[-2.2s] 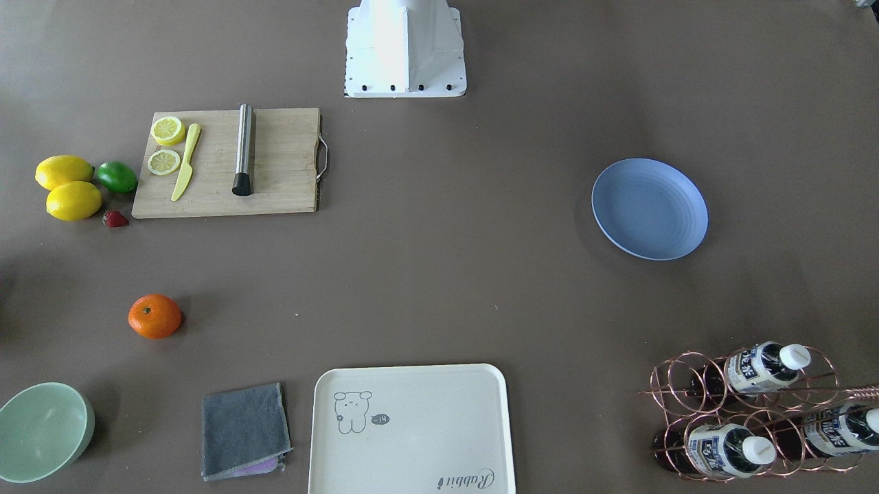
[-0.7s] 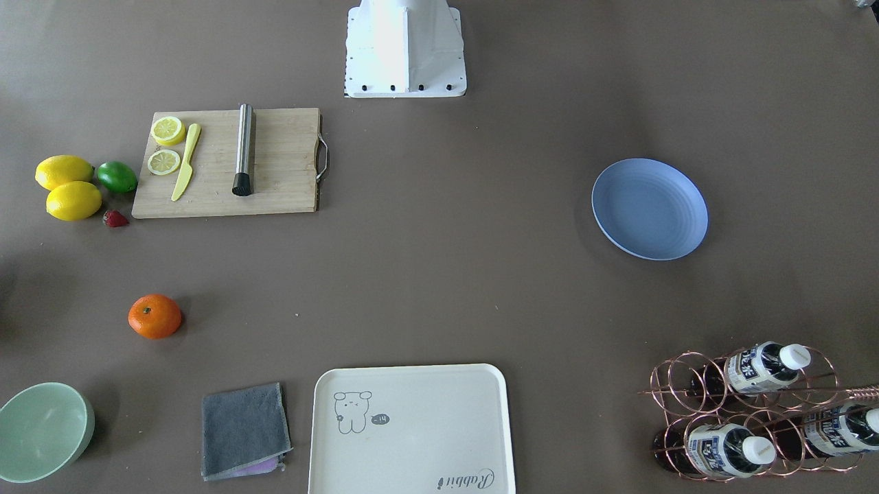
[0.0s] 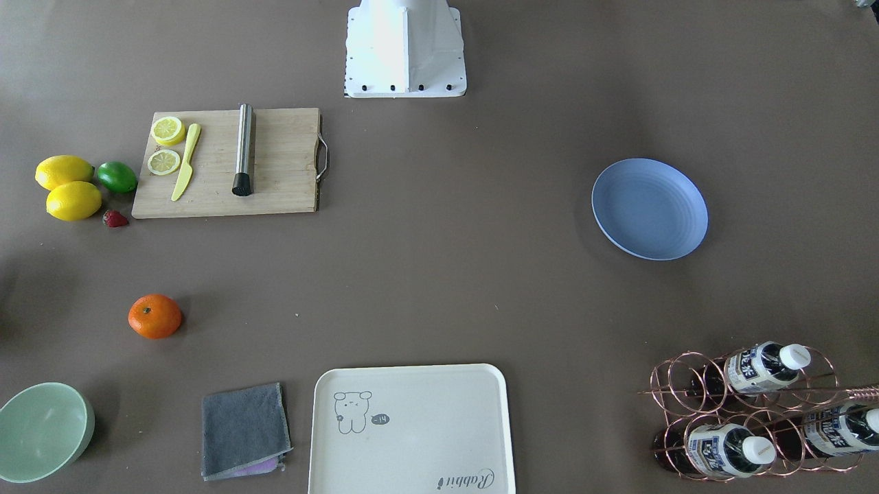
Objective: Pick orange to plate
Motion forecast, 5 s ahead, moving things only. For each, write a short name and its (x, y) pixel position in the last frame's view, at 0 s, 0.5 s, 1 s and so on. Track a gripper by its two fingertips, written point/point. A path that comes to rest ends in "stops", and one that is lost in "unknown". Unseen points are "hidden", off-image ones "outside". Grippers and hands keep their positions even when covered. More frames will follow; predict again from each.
blue plate: (650, 209) (650, 209) (650, 209) (650, 209) (650, 209) (650, 209) (650, 209) (650, 209) (642, 207) (572, 223) (481, 245)
robot's left gripper: outside outside outside (855, 252)/(805, 236) (797, 247)/(753, 234) (768, 229)/(728, 218) (717, 224)/(686, 214) (705, 223)/(690, 218) (695, 218)/(694, 217) (659, 242)/(658, 242) (559, 252)/(557, 252)
robot's right gripper: outside outside outside outside (55, 252)/(2, 257) (98, 274)/(45, 279) stops

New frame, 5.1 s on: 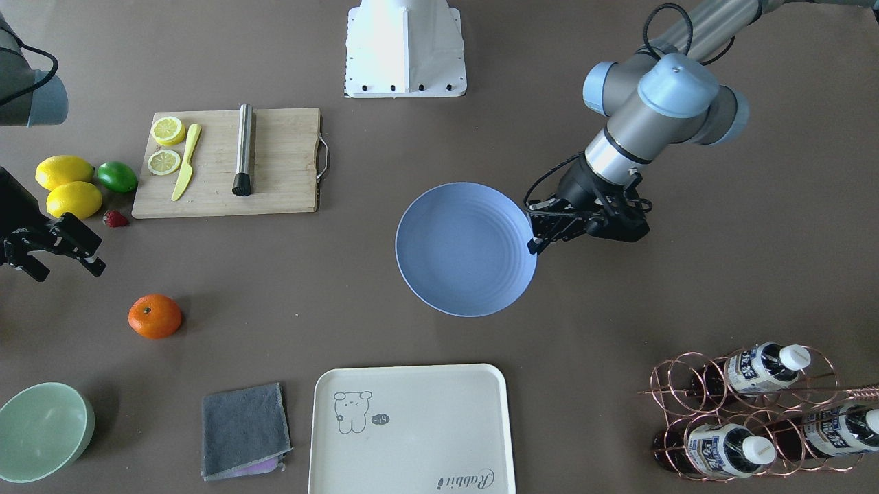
blue plate: (466, 248) (445, 248) (424, 248) (403, 248) stops
orange: (155, 316) (155, 316) (155, 316) (155, 316) (155, 316) (155, 316) (155, 316) (155, 316) (155, 316) (162, 313) (177, 309)
robot's left gripper: (538, 250)/(536, 250) (477, 247)/(476, 247) (465, 247)/(464, 247) (478, 247)/(463, 245) (637, 249)/(589, 239) (795, 223)/(744, 208) (822, 213)/(771, 197) stops
robot's right gripper: (101, 272)/(48, 277) (100, 271)/(48, 277) (100, 272)/(48, 277) (101, 273)/(48, 278) (117, 280)/(64, 285) (168, 307)/(110, 310) (163, 321)/(105, 324) (167, 319)/(110, 321) (176, 316)/(120, 318) (182, 313)/(128, 315) (183, 315)/(134, 317)

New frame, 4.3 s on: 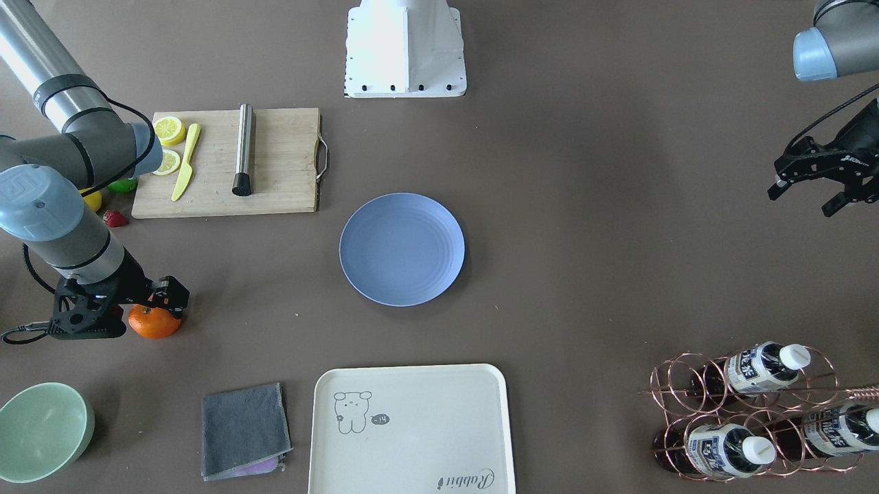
orange: (155, 316) (170, 311) (185, 307) (249, 286) (346, 255) (388, 242) (397, 239) stops
robot's left gripper: (823, 212)/(772, 197) (824, 213)/(772, 197) (824, 213)/(772, 197) (846, 209)/(796, 199) (859, 189)/(811, 181) (861, 180)/(814, 174) (861, 178)/(814, 173) (860, 176)/(814, 172) (862, 174)/(817, 172) (878, 159)/(834, 161) outside
robot's right gripper: (179, 314)/(124, 316) (182, 314)/(130, 316) (190, 313)/(146, 315) (270, 292)/(228, 290) (371, 255)/(331, 251) (414, 243)/(376, 237) (416, 245)/(379, 239) (426, 243)/(378, 238) (399, 252)/(346, 248) (272, 271)/(211, 272) (97, 275)/(27, 283)

